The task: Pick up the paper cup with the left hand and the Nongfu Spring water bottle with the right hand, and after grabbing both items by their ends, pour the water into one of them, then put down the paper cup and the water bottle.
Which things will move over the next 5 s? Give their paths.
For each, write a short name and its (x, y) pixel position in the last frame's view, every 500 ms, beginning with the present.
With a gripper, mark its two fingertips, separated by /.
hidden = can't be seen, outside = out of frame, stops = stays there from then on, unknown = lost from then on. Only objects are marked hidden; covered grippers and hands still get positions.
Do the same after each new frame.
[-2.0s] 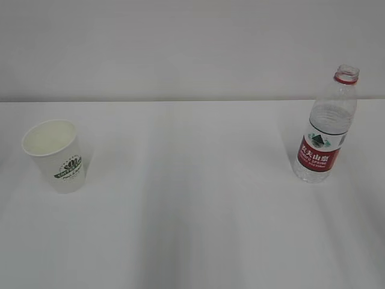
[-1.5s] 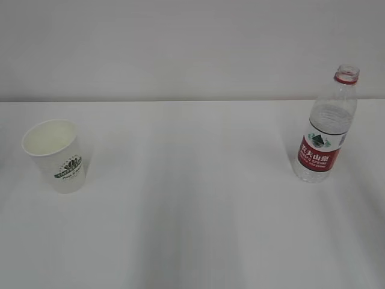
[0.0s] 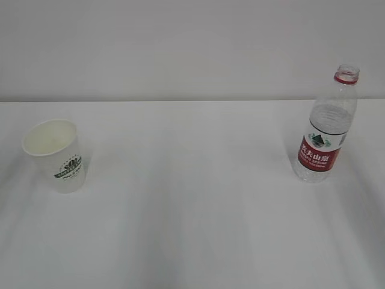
robot's left gripper: outside outside outside outside/(5, 114) outside/(19, 127) (11, 136)/(33, 138) (17, 140)/(39, 143) (8, 177)/(30, 181) (23, 214)/(43, 218) (27, 215)/(47, 220) (28, 215)/(47, 220)
robot's right gripper: outside outside outside (371, 96)/outside (362, 130)/outside (350, 152)/outside (341, 181)/(376, 180) (341, 180)/(376, 179) (341, 180)/(376, 179) (327, 179)/(361, 176) (312, 168)/(346, 165)

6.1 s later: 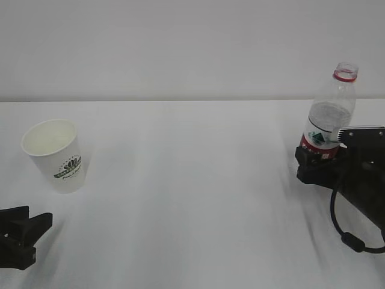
clear water bottle with red label: (325, 126) (326, 125) (326, 124) (328, 123) (329, 123) (329, 124) (334, 121) (349, 113) (366, 113) (367, 108) (368, 106)
robot's left gripper: (28, 215)/(47, 220) (28, 215)/(47, 221) (28, 215)/(47, 221) (28, 215)/(47, 220) (28, 215)/(47, 220) (28, 215)/(47, 220) (28, 215)/(47, 220) (29, 215)/(47, 221) (30, 216)/(48, 221) (33, 216)/(51, 223) (28, 206)/(56, 214)
robot's right gripper: (300, 155)/(331, 153) (298, 138)/(330, 137) (297, 134)/(328, 133) (300, 135)/(325, 134) (301, 135)/(324, 134) (300, 136)/(322, 135) (306, 135)/(329, 133) (316, 131)/(341, 130) (332, 127)/(358, 125) (333, 121)/(360, 119) (334, 121)/(361, 119)

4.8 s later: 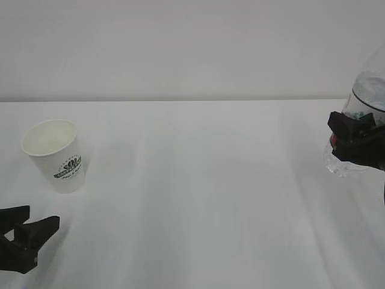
white paper cup with green logo: (57, 155) (57, 155) (57, 155) (57, 155) (57, 155) (57, 155) (57, 154) (56, 154) (58, 151) (61, 149) (66, 148)
robot's left gripper: (29, 215)/(54, 223) (22, 186)/(58, 193) (17, 187)/(53, 192) (27, 179)/(62, 183) (41, 173)/(74, 178) (51, 163)/(83, 168) (52, 160)/(83, 165) (54, 161)/(82, 164) (54, 161)/(81, 164) (59, 161)/(85, 166) (63, 149)/(88, 155)

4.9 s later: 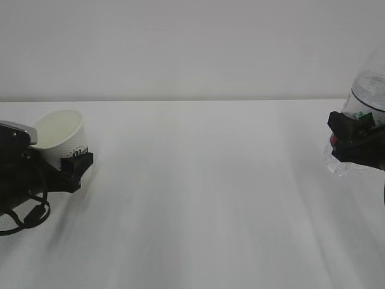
white paper cup with green logo: (63, 146) (78, 157) (94, 169) (111, 179) (138, 186) (177, 171) (197, 178) (209, 189) (224, 204) (237, 209) (250, 211)
clear water bottle with red label: (368, 106) (368, 106) (368, 106) (368, 106) (368, 106) (368, 108) (366, 113) (371, 110) (382, 108) (384, 109) (384, 110)
robot's left gripper: (63, 152)/(89, 159) (79, 148)/(102, 155) (103, 163)/(121, 176) (118, 180)/(131, 200) (149, 193)/(161, 216) (191, 170)/(204, 196) (205, 179)/(218, 207) (218, 190)/(231, 221) (231, 204)/(244, 238) (237, 210)/(250, 245) (259, 207)/(273, 243)
robot's right gripper: (333, 120)/(360, 117) (333, 120)/(360, 117) (333, 120)/(360, 117) (333, 120)/(360, 117) (333, 120)/(360, 117) (333, 121)/(360, 118) (332, 130)/(358, 127) (337, 125)/(364, 121) (347, 126)/(376, 121) (356, 127)/outside (363, 129)/outside

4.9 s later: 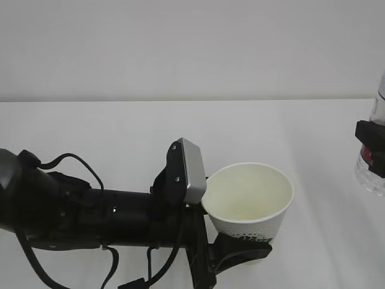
white paper cup with green logo: (247, 211) (257, 212) (262, 226) (263, 230) (263, 233) (264, 231) (265, 234) (265, 234) (266, 235) (266, 239) (266, 240)
clear water bottle with red label: (384, 110) (384, 108) (384, 113) (384, 117) (384, 119) (384, 121) (384, 125) (384, 130) (382, 135) (382, 142) (382, 146)
robot's left gripper: (250, 210)/(263, 247) (258, 212)/(272, 248) (262, 226)/(276, 264) (263, 230)/(275, 268) (263, 234)/(275, 272) (263, 231)/(276, 269) (264, 233)/(276, 272) (264, 234)/(276, 273) (266, 233)/(278, 273) (268, 240)/(279, 281) (268, 241)/(279, 282)
robot's right gripper: (361, 129)/outside (370, 128)/outside (369, 134)/outside (369, 138)/outside (370, 141)/outside (372, 143)/outside (372, 144)/outside (374, 144)/outside (371, 147)/outside (369, 148)/(383, 114) (370, 148)/(382, 114)

